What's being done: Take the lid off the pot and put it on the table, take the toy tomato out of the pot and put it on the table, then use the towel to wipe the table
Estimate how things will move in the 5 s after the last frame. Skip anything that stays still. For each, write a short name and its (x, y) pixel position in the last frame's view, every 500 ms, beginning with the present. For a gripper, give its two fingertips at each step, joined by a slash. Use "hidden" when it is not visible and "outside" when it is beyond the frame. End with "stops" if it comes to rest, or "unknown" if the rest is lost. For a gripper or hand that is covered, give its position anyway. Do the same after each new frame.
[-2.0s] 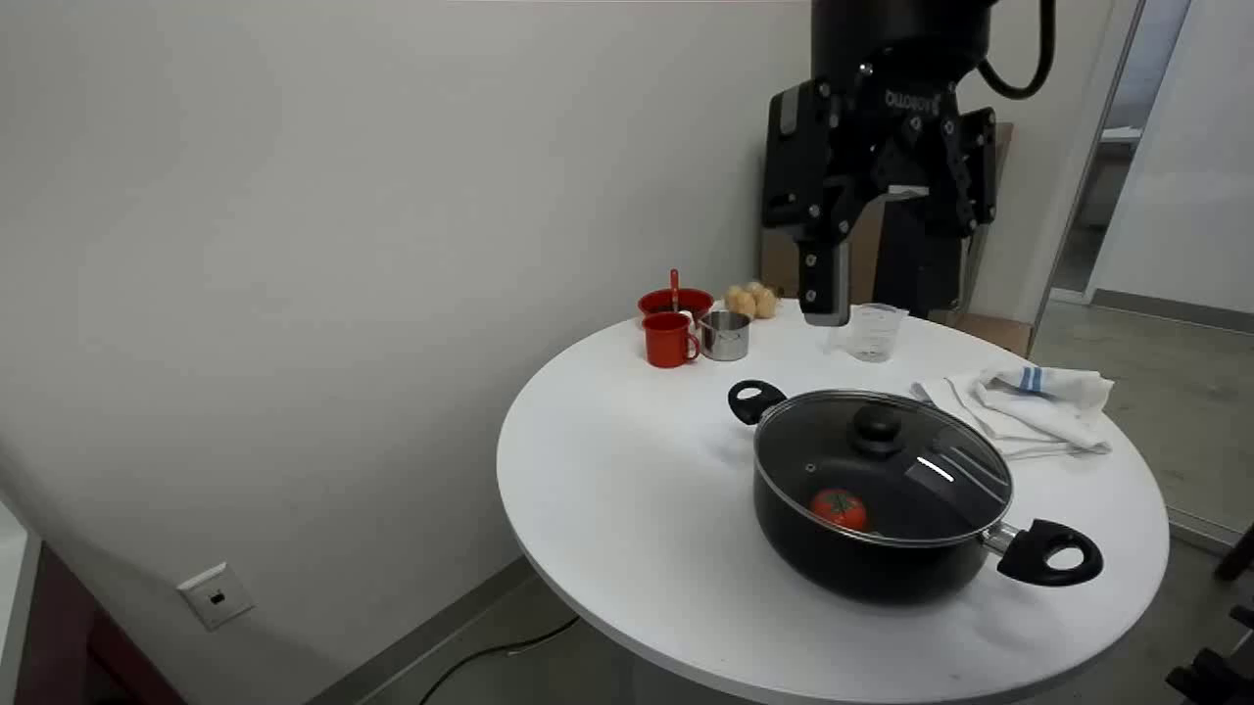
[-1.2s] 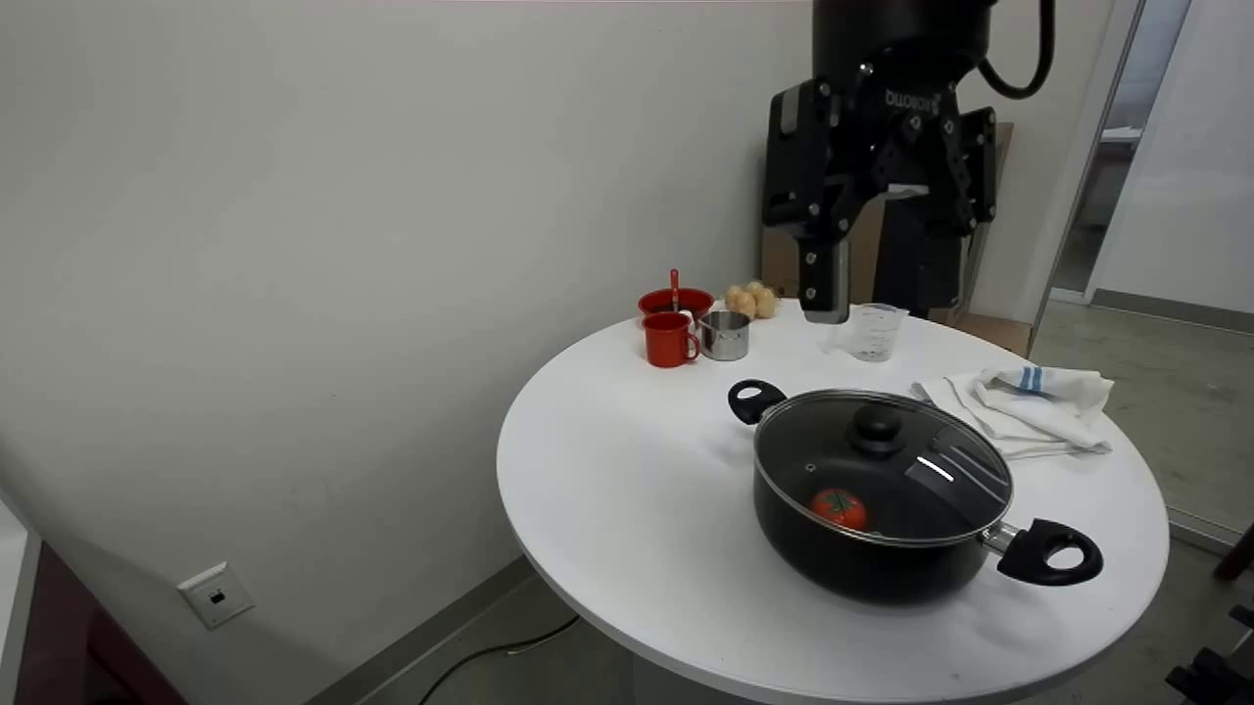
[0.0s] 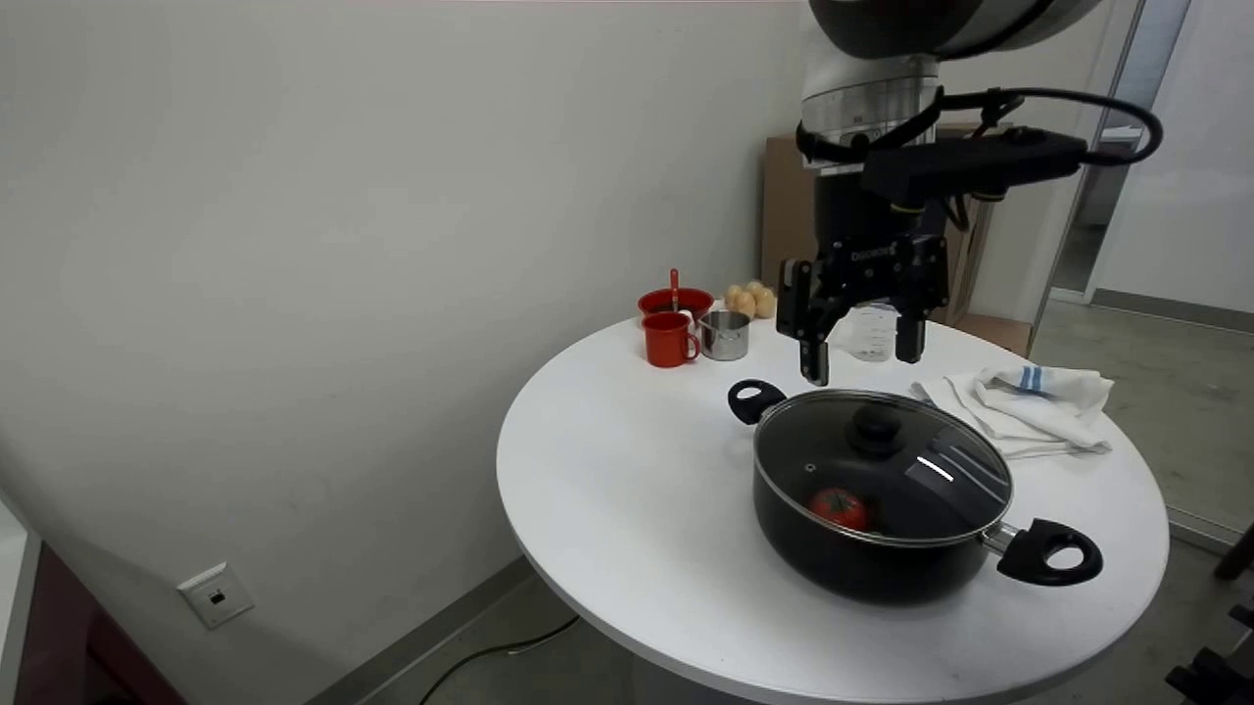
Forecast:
glass pot lid: (882, 464) (882, 464) (882, 464) (882, 464) (882, 464) (874, 464) (853, 464) (822, 449) (772, 403) (670, 344) (545, 356)
red toy tomato: (839, 513) (839, 513) (839, 513) (839, 513) (839, 513) (834, 514) (822, 518) stops
black two-handled pot: (884, 493) (884, 493) (884, 493) (884, 493) (884, 493) (879, 495) (867, 499) stops
gripper: (905, 360)/(821, 383) (912, 375)/(830, 394) (934, 384)/(854, 405) (909, 389)/(835, 418) (891, 401)/(817, 429) (904, 419)/(842, 442) (883, 421)/(843, 436) (839, 413)/(796, 425) (790, 358)/(746, 369) (695, 300)/(652, 310) (574, 318)/(530, 327)

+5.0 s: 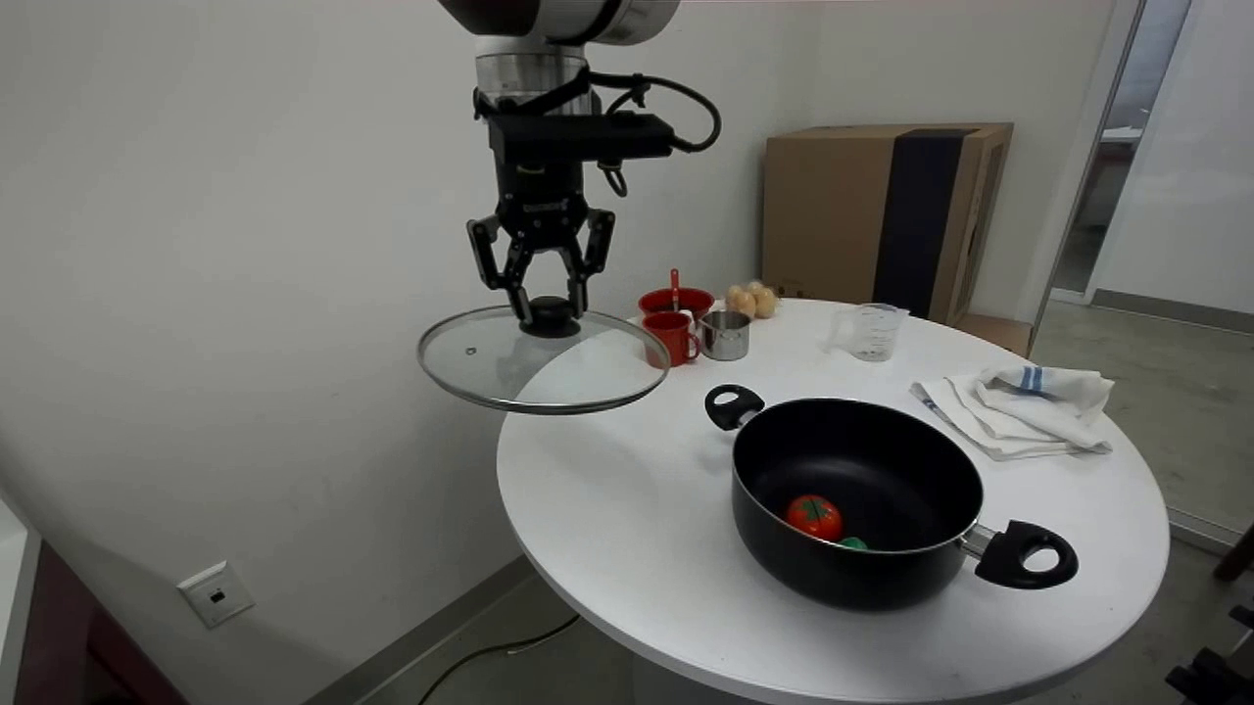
glass pot lid: (545, 356) (535, 406) (563, 444) (588, 467) (608, 487) (611, 485) (621, 480) stops
gripper: (574, 318)/(530, 327) (563, 373)/(523, 383) (577, 413)/(540, 424) (608, 433)/(574, 447) (623, 453)/(592, 472) (624, 452)/(594, 471) (636, 447)/(606, 464) (668, 431)/(614, 460) (592, 389)/(528, 411) (553, 346)/(472, 368) (577, 355)/(489, 387)

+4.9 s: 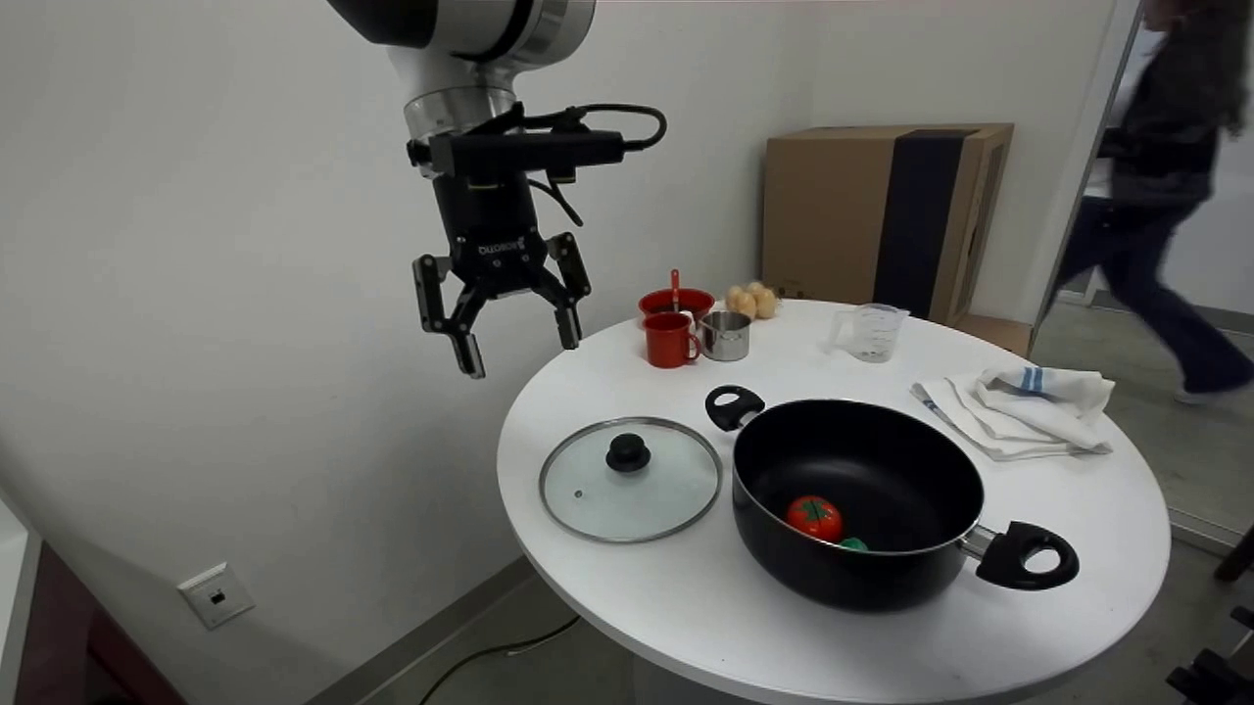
gripper: (569, 349)/(484, 378) (590, 374)/(495, 408) (599, 375)/(499, 409) (592, 382)/(494, 426) (697, 402)/(612, 440) (834, 406)/(749, 435) (892, 407)/(811, 432) (852, 438)/(778, 461) (844, 486)/(770, 503) (827, 512)/(771, 524) (816, 511)/(769, 523)

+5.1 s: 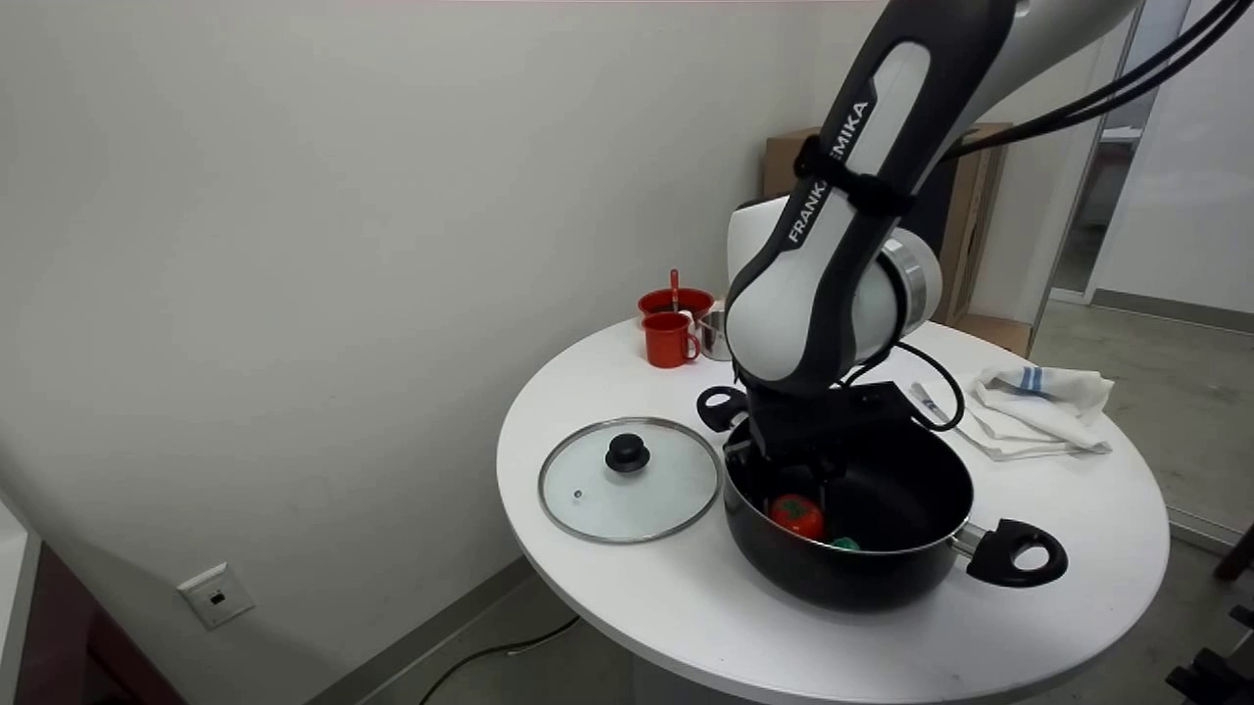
red toy tomato: (794, 519) (786, 464) (811, 402) (838, 340) (848, 325) (848, 288) (793, 272) (705, 298) (701, 351) (704, 383) (704, 399)
gripper: (814, 510)/(767, 522) (805, 458)/(756, 468) (824, 352)/(776, 357) (862, 311)/(814, 313) (870, 321)/(825, 322) (874, 284)/(830, 284) (820, 266)/(779, 268) (714, 290)/(676, 296) (718, 342)/(682, 351) (726, 389)/(691, 399) (723, 387)/(684, 398)

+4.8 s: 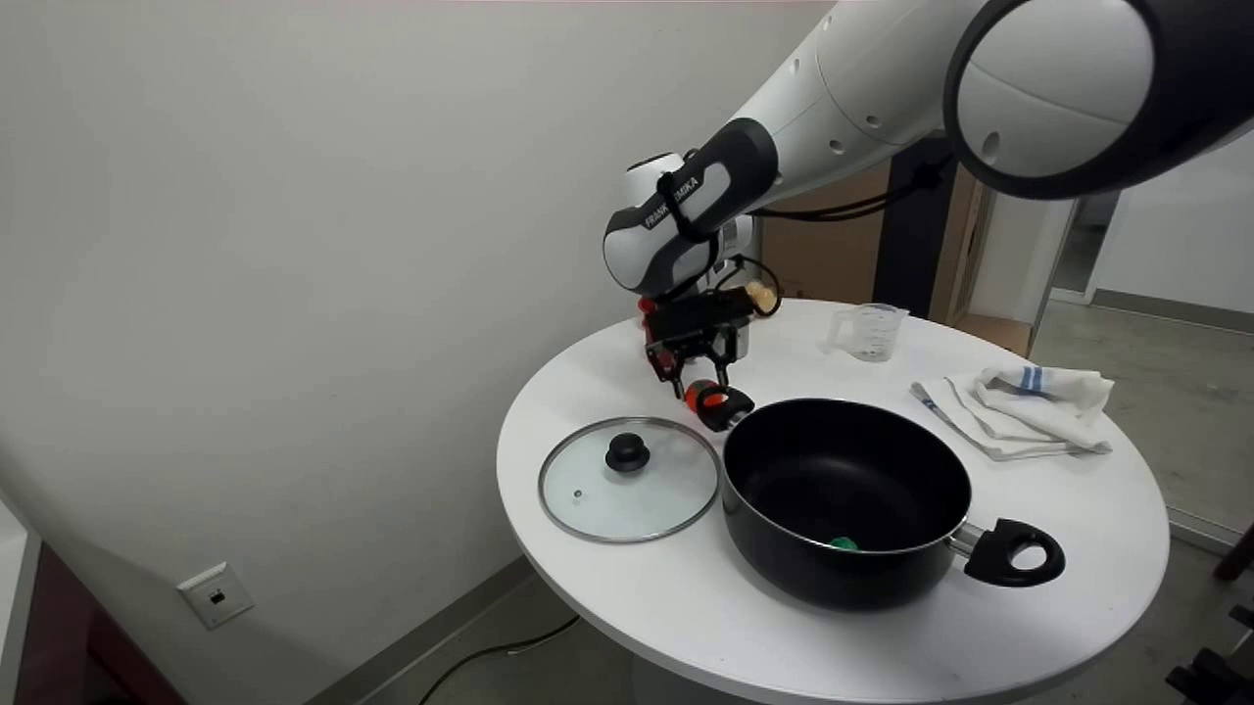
gripper: (721, 390)/(687, 400) (725, 387)/(682, 399) (715, 384)/(662, 399) (686, 359)/(630, 375) (679, 373)/(617, 396) (698, 453)/(631, 497) (734, 454)/(662, 500) (810, 405)/(732, 436) (970, 364)/(877, 376) (1043, 300)/(944, 298) (1086, 316)/(990, 307)

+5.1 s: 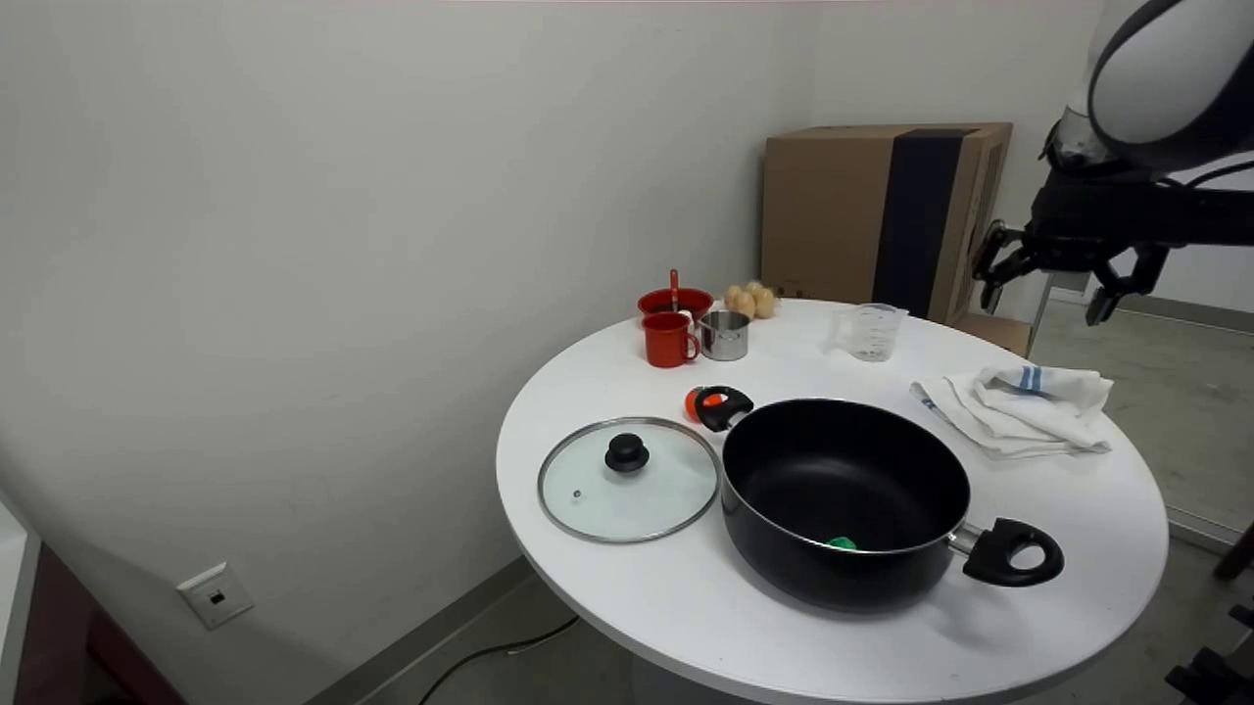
gripper: (1083, 321)/(989, 312) (997, 328)/(919, 329) (1037, 337)/(959, 344) (1092, 356)/(1011, 365) (1027, 339)/(958, 357) (1012, 336)/(944, 347) (1037, 374)/(965, 366) (1022, 395)/(956, 372) (1058, 403)/(987, 379) (1048, 370)/(976, 356) (1074, 367)/(999, 360)

